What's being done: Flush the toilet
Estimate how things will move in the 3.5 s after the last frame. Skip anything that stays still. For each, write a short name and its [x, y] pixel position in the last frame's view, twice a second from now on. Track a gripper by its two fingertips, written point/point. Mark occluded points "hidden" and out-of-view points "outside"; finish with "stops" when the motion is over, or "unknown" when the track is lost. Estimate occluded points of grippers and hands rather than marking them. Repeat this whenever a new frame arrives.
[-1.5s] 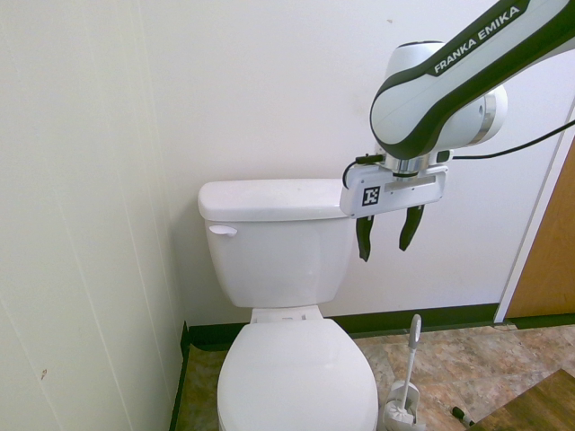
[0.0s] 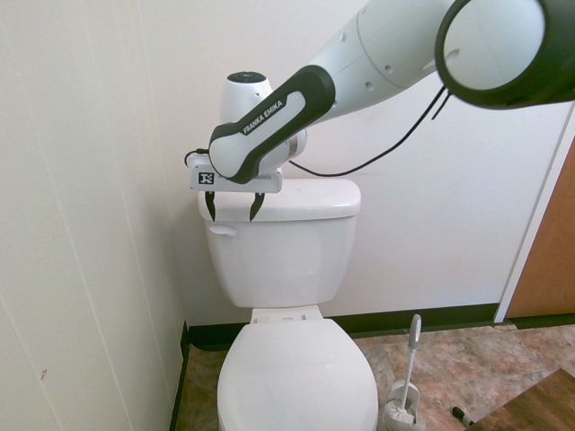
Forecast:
robot gripper: [214, 221]/[251, 221] [212, 220]/[237, 220] [214, 218]/[226, 218] [219, 222]/[221, 222] [218, 232]/[220, 232] [218, 234]/[221, 234] [217, 220]/[220, 220] [217, 206]/[219, 206]

